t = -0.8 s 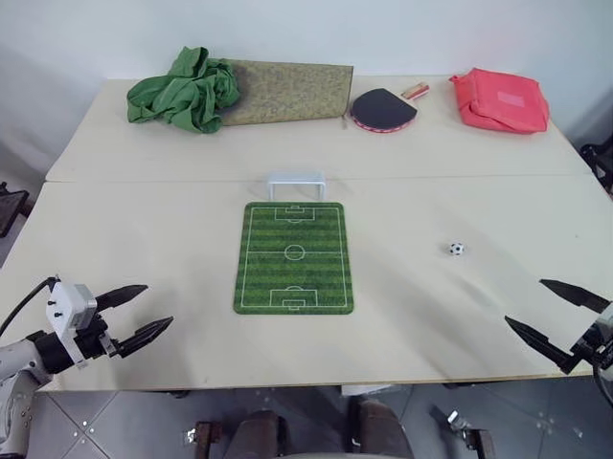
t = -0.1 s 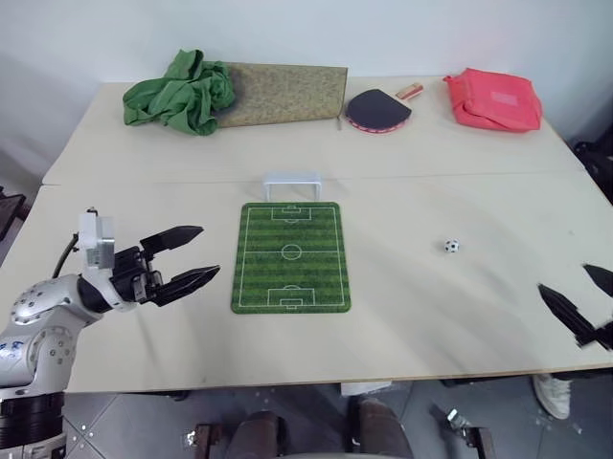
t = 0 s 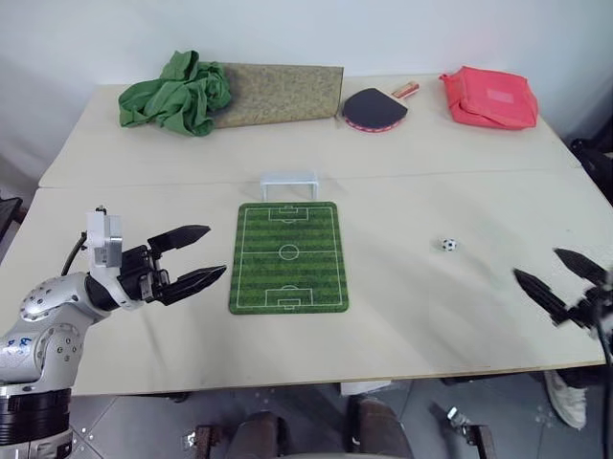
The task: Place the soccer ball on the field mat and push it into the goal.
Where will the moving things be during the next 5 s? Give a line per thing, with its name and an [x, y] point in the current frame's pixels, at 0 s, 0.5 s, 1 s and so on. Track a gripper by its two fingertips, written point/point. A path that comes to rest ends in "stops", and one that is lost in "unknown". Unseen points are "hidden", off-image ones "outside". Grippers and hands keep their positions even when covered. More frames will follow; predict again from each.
small soccer ball: [449, 245] [457, 248] [439, 237] [337, 271] [281, 296] [284, 295] [284, 297] [284, 297] [283, 298] [283, 298] [280, 285]
left gripper: [211, 229]/[227, 267] [214, 242]/[229, 280] [215, 250]/[230, 293] [215, 276]/[223, 325] [210, 293]/[216, 344] [207, 292]/[214, 342] [208, 288]/[215, 337] [208, 286]/[216, 336] [197, 279]/[203, 329] [201, 291]/[208, 340] [195, 275]/[209, 317]
right gripper: [553, 250]/[512, 270] [485, 238]/[455, 258] [439, 228]/[426, 242] [329, 265]/[327, 279] [271, 290]/[273, 306] [275, 287]/[277, 305] [276, 283]/[278, 306] [282, 256]/[277, 284] [352, 291]/[357, 340] [294, 325]/[294, 329] [295, 281]/[295, 285]

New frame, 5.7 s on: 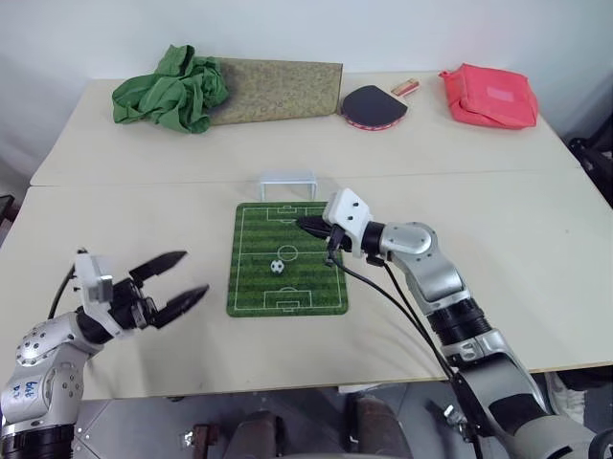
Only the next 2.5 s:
small soccer ball: [277, 267] [272, 244] [271, 233] [282, 219] [297, 202] [306, 193]
left gripper: [187, 252]/[210, 285] [171, 237]/[197, 266] [173, 238]/[200, 268] [174, 244]/[201, 273] [173, 250]/[202, 278] [171, 258]/[201, 288]
right gripper: [296, 220]/[296, 223] [303, 273]/[303, 275] [259, 255]/[259, 258] [293, 250]/[292, 256] [341, 251]/[338, 261] [380, 256]/[374, 279]

